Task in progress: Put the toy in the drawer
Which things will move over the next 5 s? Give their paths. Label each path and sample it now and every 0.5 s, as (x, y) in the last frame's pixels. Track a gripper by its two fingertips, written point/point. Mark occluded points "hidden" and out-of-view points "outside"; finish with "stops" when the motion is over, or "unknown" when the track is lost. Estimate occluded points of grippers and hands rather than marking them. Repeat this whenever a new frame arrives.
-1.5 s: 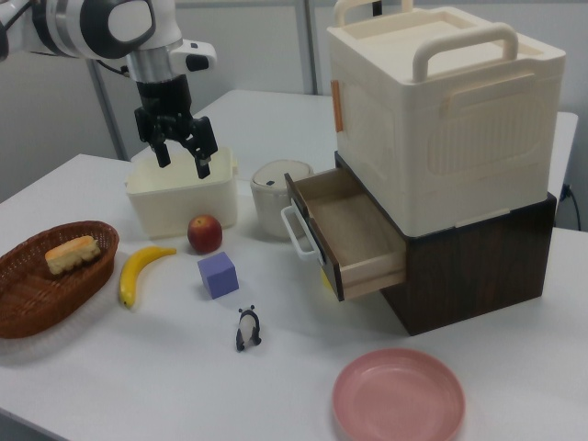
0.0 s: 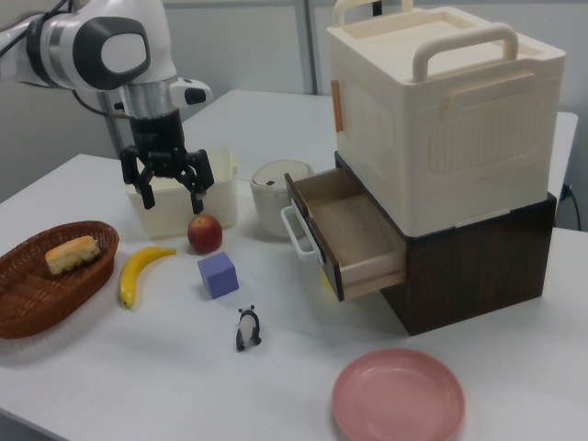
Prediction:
black and white panda toy: (248, 328) (248, 328) (248, 328) (248, 328) (248, 328) (248, 328) (249, 328) (249, 328) (250, 319) (247, 293) (239, 242)
gripper: (198, 212)/(153, 209) (232, 228)/(182, 232) (246, 262)/(198, 266) (259, 285)/(213, 290) (267, 301)/(221, 308) (270, 312)/(224, 316) (270, 325)/(224, 329) (261, 334)/(241, 336) (261, 329)/(241, 331) (260, 303)/(241, 307) (243, 241)/(225, 244)

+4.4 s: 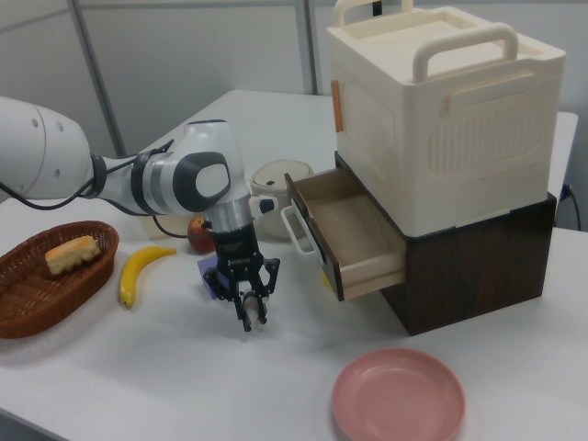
black and white panda toy: (252, 310) (235, 249) (256, 230) (281, 214) (306, 201) (335, 217) (364, 234) (386, 246) (389, 244) (391, 242) (392, 241)
gripper: (263, 315)/(244, 318) (245, 256)/(226, 259) (251, 213)/(233, 215) (287, 199)/(268, 199) (318, 208)/(298, 206) (352, 219)/(332, 215) (362, 228)/(336, 223) (356, 216)/(310, 208) (266, 188)/(226, 178) (212, 180)/(177, 169) (212, 169)/(176, 158)

